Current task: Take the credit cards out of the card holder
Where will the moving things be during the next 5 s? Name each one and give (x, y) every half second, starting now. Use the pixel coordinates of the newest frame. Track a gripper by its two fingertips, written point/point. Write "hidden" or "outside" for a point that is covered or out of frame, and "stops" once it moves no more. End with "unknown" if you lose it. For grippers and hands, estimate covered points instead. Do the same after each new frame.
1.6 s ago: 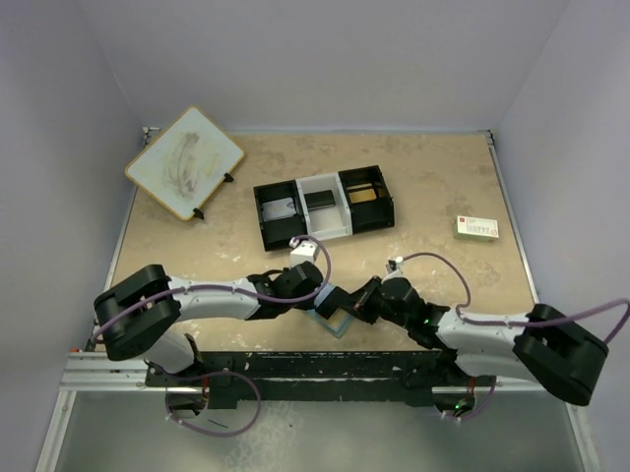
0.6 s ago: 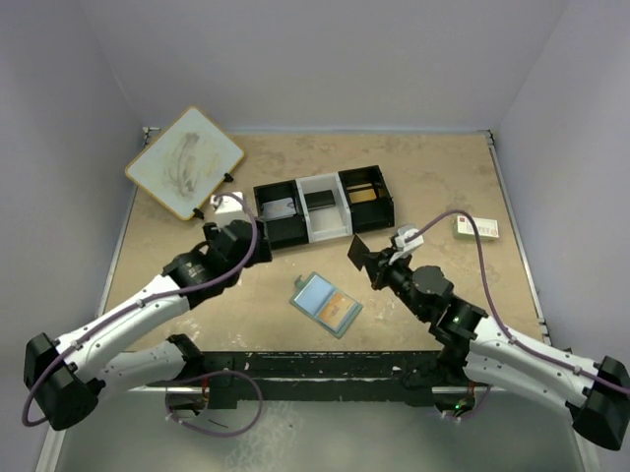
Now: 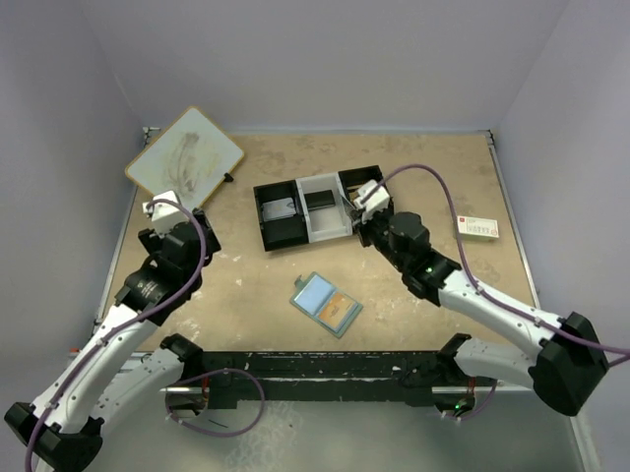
black credit card: (348, 206) hidden hidden hidden hidden hidden hidden hidden hidden (320, 200) (320, 200)
robot's left gripper: (172, 242)/(205, 230) (169, 244)/(202, 231) (168, 243)/(201, 231) (168, 243)/(201, 231) (169, 243)/(202, 231) (169, 244)/(202, 232) (169, 244)/(203, 232) (171, 244)/(204, 232) (175, 244)/(208, 234) (177, 244)/(210, 234) (199, 243)/(231, 236)
robot's right gripper: (351, 212)/(351, 212) (329, 201)/(329, 201) (324, 191)/(324, 191) (320, 190)/(320, 190) (319, 191)/(319, 191) (318, 192)/(318, 191) (316, 195)/(317, 193) (312, 198)/(313, 194) (312, 202)/(316, 192) (314, 192)/(320, 182) (334, 242)/(348, 236)

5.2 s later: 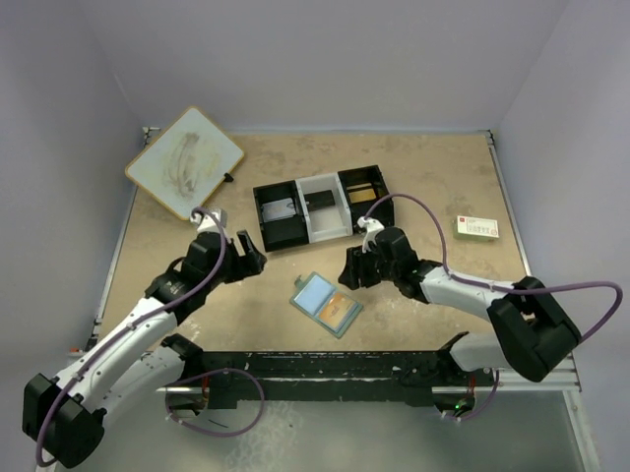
gold credit card: (337, 311) (329, 314) (322, 317) (319, 318) (322, 317) (323, 317) (325, 317) (327, 317) (329, 315) stops
robot's left gripper: (240, 266)/(265, 259) (284, 309)/(305, 306) (305, 301)/(322, 298) (322, 289)/(340, 290) (319, 279)/(340, 281) (296, 299)/(311, 298) (309, 312)/(319, 312) (316, 314)/(321, 314) stops
robot's right gripper: (339, 279)/(352, 274) (341, 291)/(352, 288) (340, 310)/(349, 309) (321, 336)/(329, 334) (331, 323)/(340, 323) (333, 307)/(340, 306) (328, 310)/(333, 309) (328, 311)/(332, 311) (333, 310)/(333, 310) (338, 308)/(338, 308) (334, 312)/(335, 312)

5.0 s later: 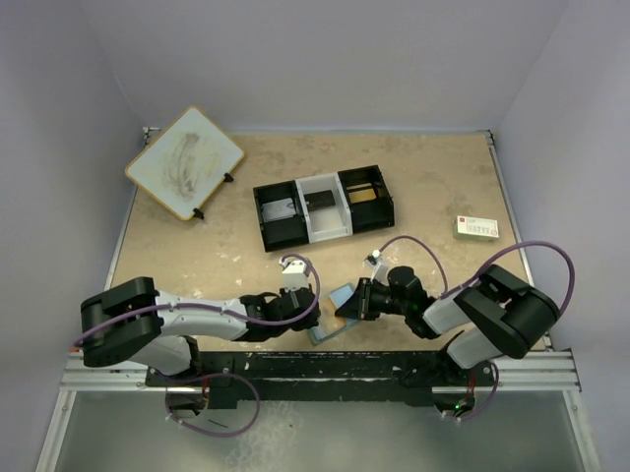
robot's right gripper: (335, 312)/(335, 312) (334, 309)/(336, 309) (335, 308)/(335, 308) (341, 303)/(341, 303) (341, 304)/(341, 304) (339, 305)/(339, 305) (340, 302)/(340, 302) (347, 300)/(347, 300) (346, 301)/(346, 301) (347, 301)/(347, 301) (342, 304)/(343, 304)

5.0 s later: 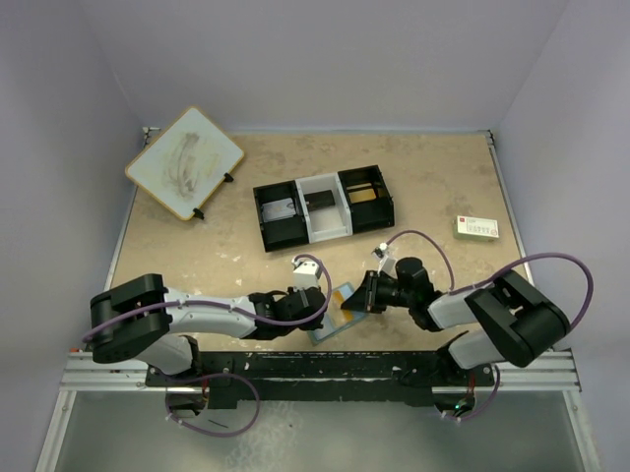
gold credit card: (340, 308) (341, 305) (342, 306) (339, 305) (339, 307) (338, 307) (336, 309) (335, 309) (335, 309) (340, 302) (345, 294)

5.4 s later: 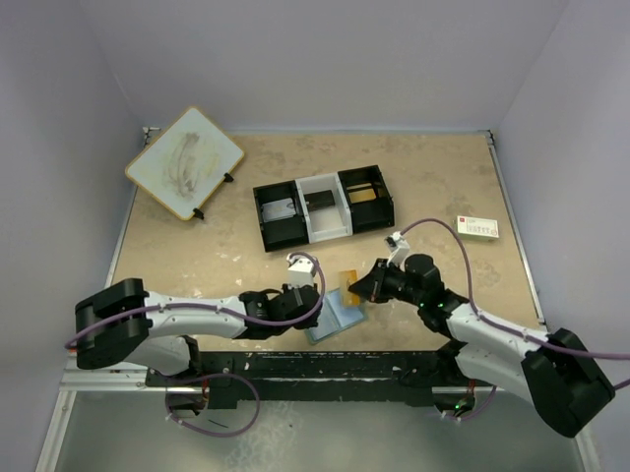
gold credit card: (349, 288) (373, 255) (374, 225) (363, 207) (356, 196) hidden hidden hidden hidden hidden hidden
robot's left gripper: (314, 309)/(319, 310) (280, 298)/(305, 301) (244, 264)/(271, 264) (204, 242)/(234, 239) (187, 241)/(217, 235) (179, 240)/(209, 231) (180, 239)/(210, 231) (179, 239)/(209, 230) (179, 239)/(209, 230) (181, 239)/(210, 231) (186, 239)/(212, 233)
robot's right gripper: (350, 286)/(350, 286) (375, 257)/(375, 257) (398, 200)/(398, 200) (385, 186)/(385, 186) (367, 191)/(367, 191) (367, 180)/(367, 180) (364, 181)/(364, 181) (363, 183)/(363, 183) (363, 187)/(363, 187) (362, 190)/(362, 188) (359, 194)/(360, 189)

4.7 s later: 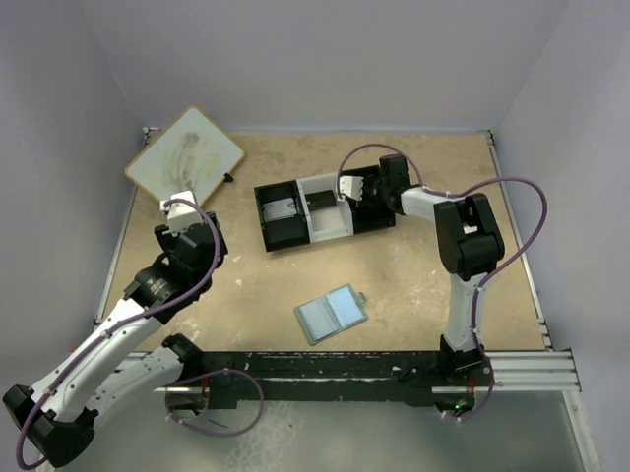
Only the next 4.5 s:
robot's right gripper: (361, 192)/(361, 188) (359, 195)/(359, 189) (359, 196)/(360, 186) (359, 198)/(361, 184) (360, 202)/(361, 187) (363, 180)/(371, 162) (367, 198)/(394, 185) (320, 270)/(343, 263) (308, 308)/(329, 299) (304, 312)/(324, 303)

